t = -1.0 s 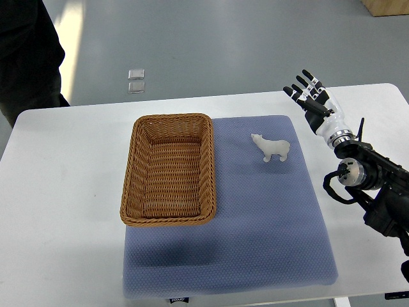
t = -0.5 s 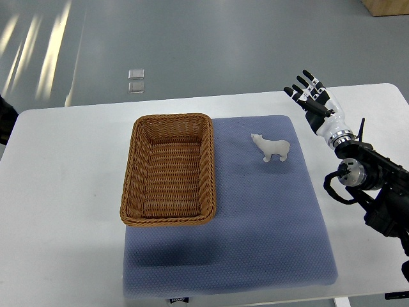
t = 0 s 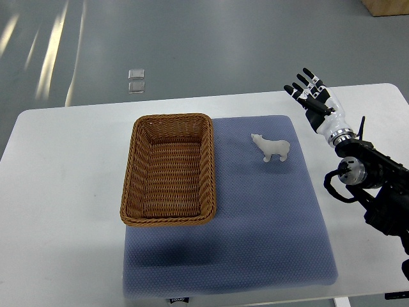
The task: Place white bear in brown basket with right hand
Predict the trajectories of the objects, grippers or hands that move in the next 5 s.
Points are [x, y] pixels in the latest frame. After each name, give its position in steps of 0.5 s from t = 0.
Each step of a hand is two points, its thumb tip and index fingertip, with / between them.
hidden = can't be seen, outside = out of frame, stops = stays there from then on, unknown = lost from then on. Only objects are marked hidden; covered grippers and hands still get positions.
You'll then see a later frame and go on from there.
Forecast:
white toy bear: [272, 148] [272, 148] [272, 148] [272, 148] [272, 148] [267, 139] [262, 130] [246, 114] [184, 125] [164, 149] [171, 168]
right robot hand: [286, 88]/[305, 70] [277, 99]/[291, 68] [271, 123]/[271, 80] [275, 160]/[257, 118] [277, 162]/[258, 129] [273, 151]/[258, 124] [268, 139]/[259, 118] [254, 121]/[246, 103] [199, 132]/[183, 113] [178, 154]/[160, 138] [201, 134]/[193, 114]

